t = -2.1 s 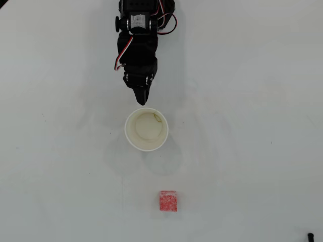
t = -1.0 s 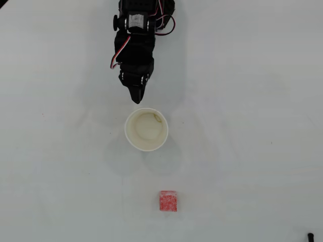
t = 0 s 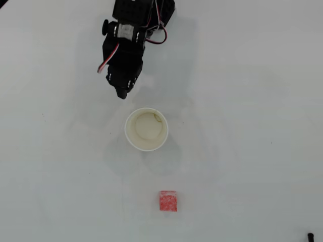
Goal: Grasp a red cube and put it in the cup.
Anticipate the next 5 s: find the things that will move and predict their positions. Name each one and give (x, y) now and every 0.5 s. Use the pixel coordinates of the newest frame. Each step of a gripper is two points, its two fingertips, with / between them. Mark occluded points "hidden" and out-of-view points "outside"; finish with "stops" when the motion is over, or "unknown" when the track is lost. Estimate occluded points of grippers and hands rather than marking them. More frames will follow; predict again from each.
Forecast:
gripper: (127, 93)/(126, 95) (116, 107)/(116, 107) (107, 129)/(107, 129) (103, 154)/(103, 154) (104, 175)/(104, 175) (128, 189)/(128, 189) (143, 199)/(143, 199) (148, 207)/(148, 207) (161, 209)/(161, 209) (173, 211)/(173, 211) (172, 204)/(174, 203)

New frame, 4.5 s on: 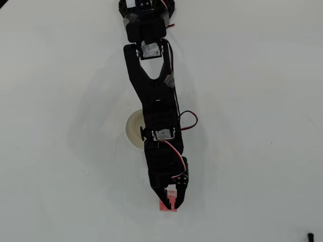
gripper: (173, 211)/(173, 211) (172, 204)/(174, 203) (170, 186)/(175, 186) (171, 193)/(180, 192) (171, 194)/(181, 192) (168, 196)/(189, 194) (161, 199)/(185, 196) (156, 200)/(181, 197) (154, 205)/(180, 202) (154, 207)/(179, 205) (154, 209)/(180, 206)

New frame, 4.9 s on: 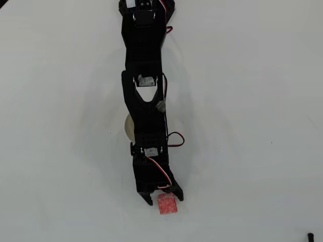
red cube: (168, 203) (165, 204) (163, 205) (161, 205) (161, 204) (159, 200) (158, 193) (159, 186) (158, 172) (159, 160) (157, 148)
gripper: (154, 207)/(179, 204) (157, 209)/(182, 206) (156, 209)/(177, 207) (156, 209)/(166, 208) (156, 206)/(166, 205) (155, 208)/(165, 207) (154, 198)/(164, 197) (155, 193)/(166, 192) (154, 177)/(165, 176) (154, 167)/(166, 166) (153, 155)/(165, 154)

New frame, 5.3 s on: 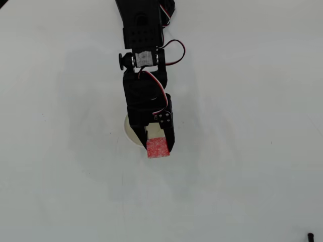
red cube: (157, 147) (155, 139) (149, 135) (143, 134) (142, 131) (142, 129) (142, 126) (143, 124) (146, 123) stops
gripper: (152, 155)/(164, 154) (150, 146)/(162, 146) (144, 142)/(156, 142) (138, 141)/(149, 142) (137, 138)/(149, 138) (137, 136)/(149, 137) (137, 134)/(149, 134) (137, 132)/(149, 133) (137, 130)/(172, 132) (137, 131)/(172, 133) (129, 129)/(146, 133)

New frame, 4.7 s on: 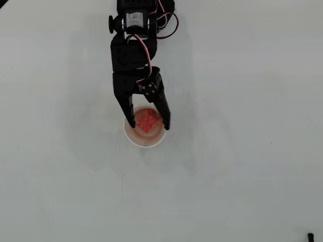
gripper: (135, 130)/(162, 134) (123, 127)/(127, 128) (116, 118)/(116, 118) (117, 117)/(117, 117) (123, 102)/(123, 102) (134, 87)/(134, 87) (140, 98)/(140, 98) (139, 98)/(139, 98) (138, 98)/(138, 98) (140, 98)/(139, 101) (140, 98)/(140, 98)

